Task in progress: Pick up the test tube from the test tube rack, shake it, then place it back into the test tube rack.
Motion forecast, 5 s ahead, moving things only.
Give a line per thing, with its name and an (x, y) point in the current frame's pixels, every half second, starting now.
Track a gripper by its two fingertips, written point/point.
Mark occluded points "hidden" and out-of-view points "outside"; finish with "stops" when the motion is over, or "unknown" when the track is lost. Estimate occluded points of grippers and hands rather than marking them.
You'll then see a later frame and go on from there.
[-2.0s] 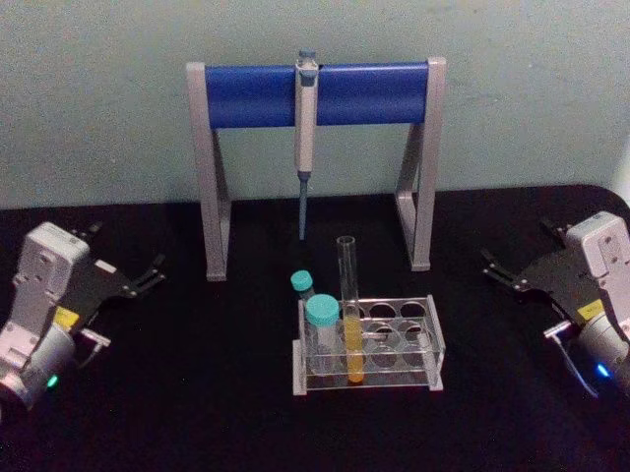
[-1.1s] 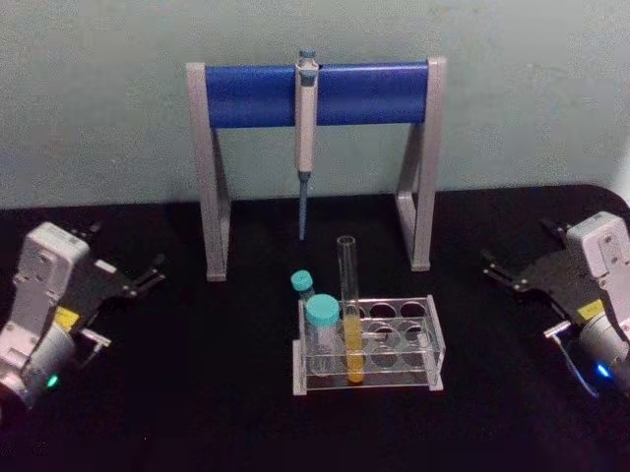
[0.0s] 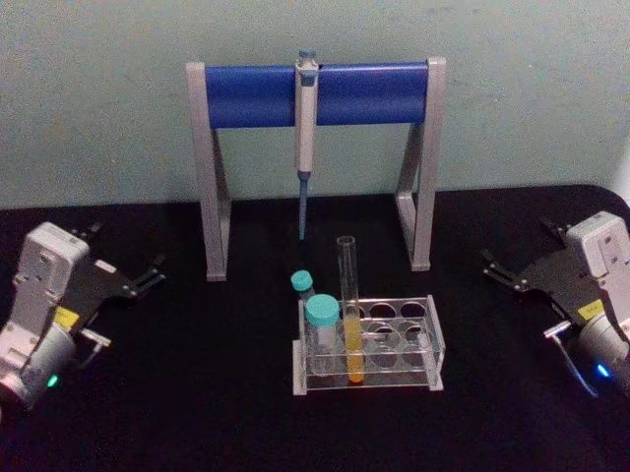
robot's right gripper: (489, 252)/(545, 221) (489, 252)/(545, 221) (489, 254)/(546, 223) (480, 276)/(537, 243) (432, 302)/(484, 266) (377, 313)/(422, 273) (340, 300)/(381, 260) (324, 290)/(364, 251) (320, 288)/(360, 251) (320, 288)/(360, 251) (326, 281)/(354, 255)

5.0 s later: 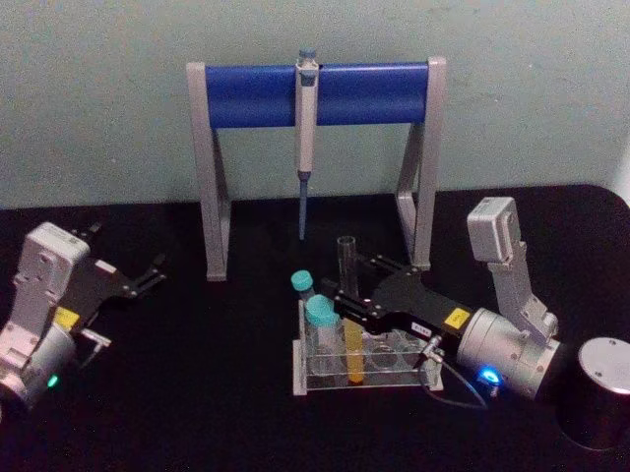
glass test tube with orange liquid: (350, 310) (354, 308) (356, 305) (358, 298) (361, 281) (370, 240) (376, 213) (387, 214) (411, 224) (382, 228) (373, 225)
robot's right gripper: (326, 281)/(354, 255) (337, 273)/(347, 264) (339, 272)/(348, 263) (343, 267)/(353, 258) (347, 248)/(357, 238) (360, 200)/(371, 190) (363, 179)/(375, 170) (375, 177)/(387, 168) (405, 202)/(417, 193) (357, 218)/(369, 208) (360, 190)/(372, 181)

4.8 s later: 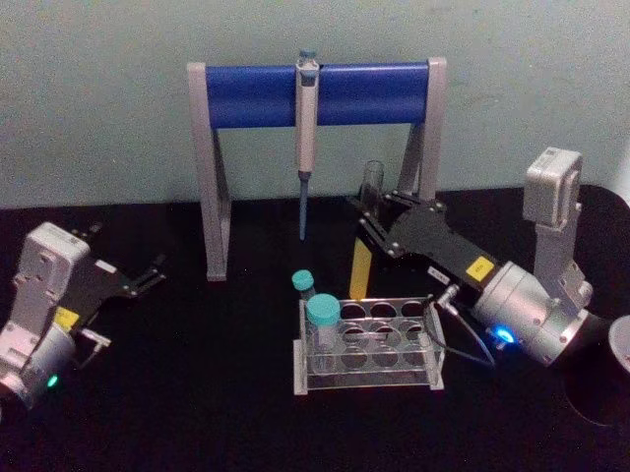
glass test tube with orange liquid: (365, 230) (386, 217) (411, 242) (395, 256) (381, 236) (399, 221) (414, 227) (390, 257) (384, 242) (385, 221) (387, 223)
robot's right gripper: (354, 196)/(365, 187) (376, 184)/(388, 175) (414, 206)/(427, 196) (377, 228)/(389, 218) (364, 196)/(376, 187) (380, 185)/(392, 176) (412, 194)/(424, 186) (382, 231)/(394, 220) (358, 198)/(370, 189) (375, 188)/(387, 180) (377, 187)/(389, 179)

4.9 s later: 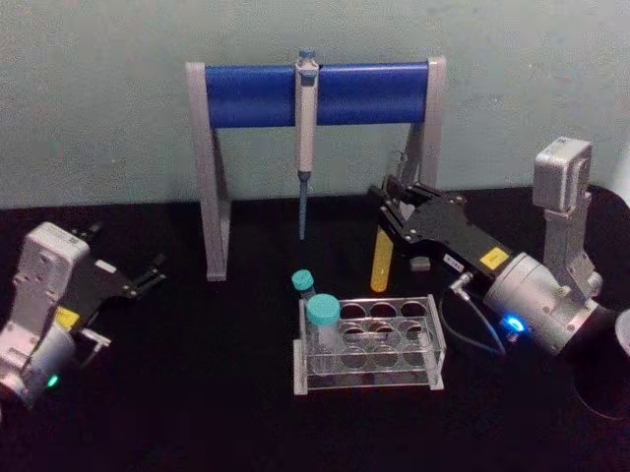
glass test tube with orange liquid: (388, 221) (383, 229) (378, 236) (370, 250) (363, 265) (357, 279) (355, 292) (355, 302) (354, 305) stops
robot's right gripper: (377, 187)/(389, 179) (376, 189)/(388, 181) (367, 200)/(379, 192) (352, 221)/(363, 212) (347, 232)/(358, 223) (341, 245)/(352, 236) (341, 256)/(351, 248) (340, 266)/(350, 258) (339, 269)/(349, 261) (332, 272)/(354, 256) (323, 280)/(363, 249)

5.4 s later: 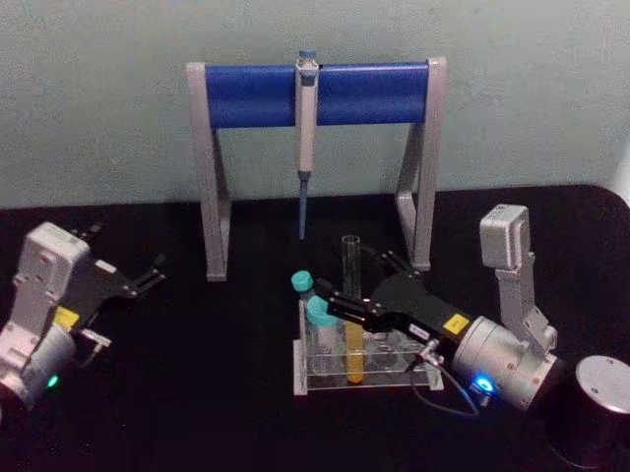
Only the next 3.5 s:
robot's right gripper: (322, 281)/(365, 249) (345, 229)/(394, 193) (441, 195)/(504, 173) (463, 264)/(522, 250) (448, 299)/(503, 284) stops

